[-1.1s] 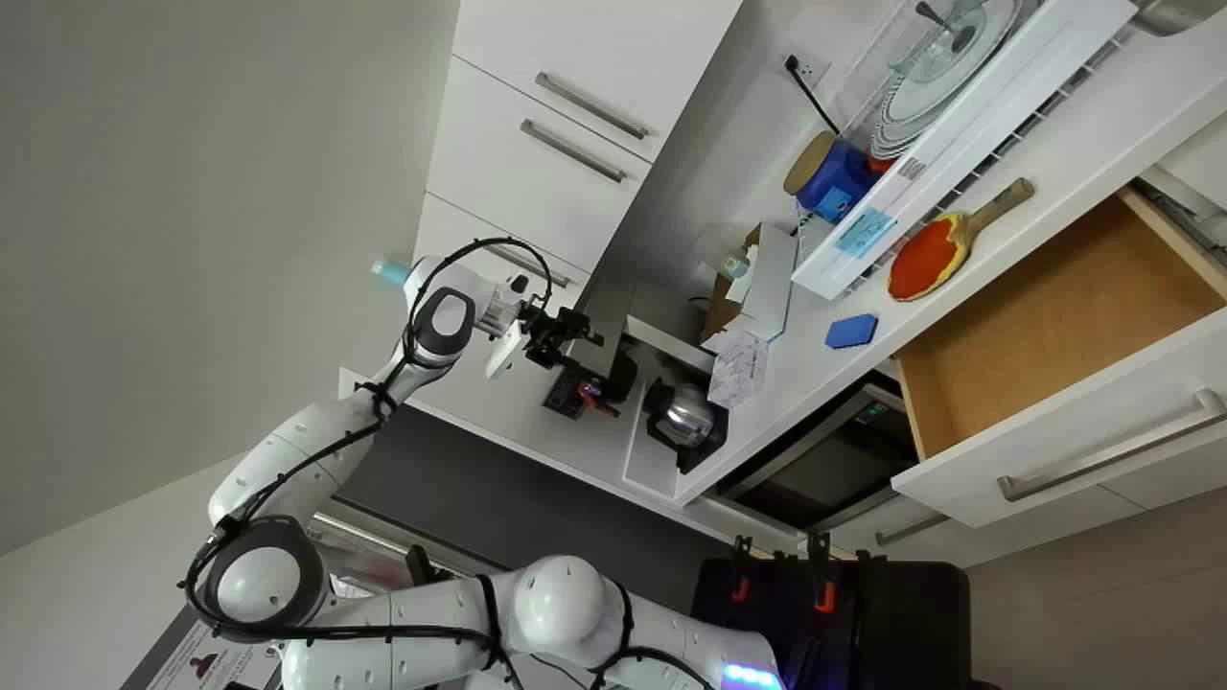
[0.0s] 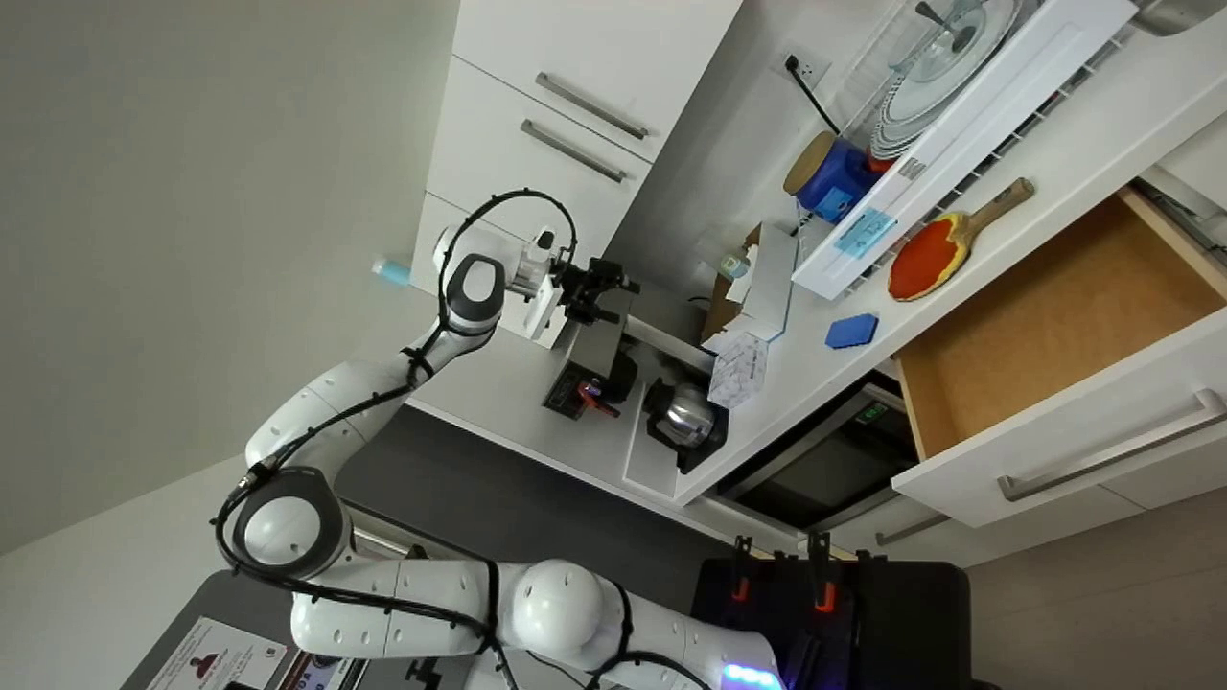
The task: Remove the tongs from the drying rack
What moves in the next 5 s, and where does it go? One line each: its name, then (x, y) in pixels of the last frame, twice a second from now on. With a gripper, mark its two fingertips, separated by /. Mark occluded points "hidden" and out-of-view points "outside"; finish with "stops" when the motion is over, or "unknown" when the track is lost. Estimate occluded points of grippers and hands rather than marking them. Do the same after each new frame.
gripper: (638, 288)/(619, 317) (681, 241)/(663, 276) (688, 235)/(669, 269) (741, 202)/(720, 237) (789, 192)/(767, 227) (816, 196)/(791, 230) (834, 203)/(808, 236) (840, 207)/(813, 240) (857, 216)/(829, 247) (872, 218)/(843, 249) (881, 223)/(854, 252)

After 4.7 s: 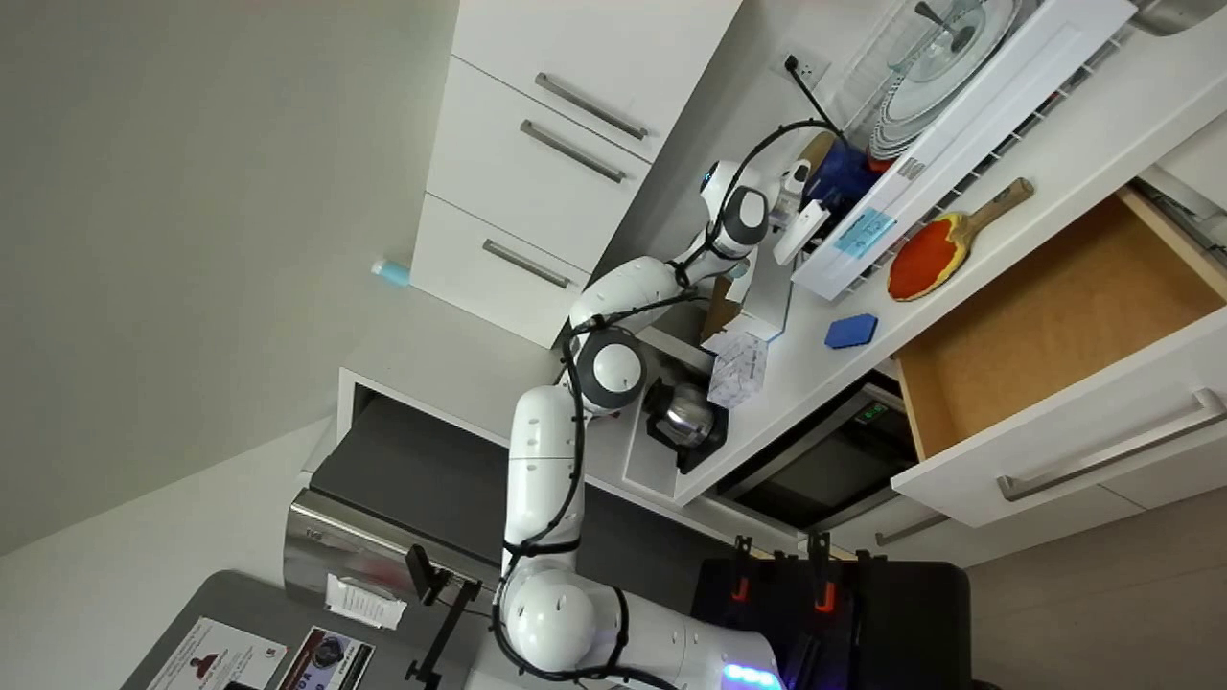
black tongs: hidden hidden hidden (832, 215) (805, 212) (771, 223) (749, 272) (746, 322) (753, 344) (765, 346) (779, 348)
gripper: (877, 221)/(849, 251) (878, 227)/(859, 247) (873, 236)/(870, 238) (850, 212)/(848, 214) (810, 191)/(809, 193) (777, 215)/(776, 216) (750, 270)/(749, 272) (755, 326)/(754, 327) (757, 341)/(755, 342) (766, 349)/(765, 350) (786, 341)/(785, 342)

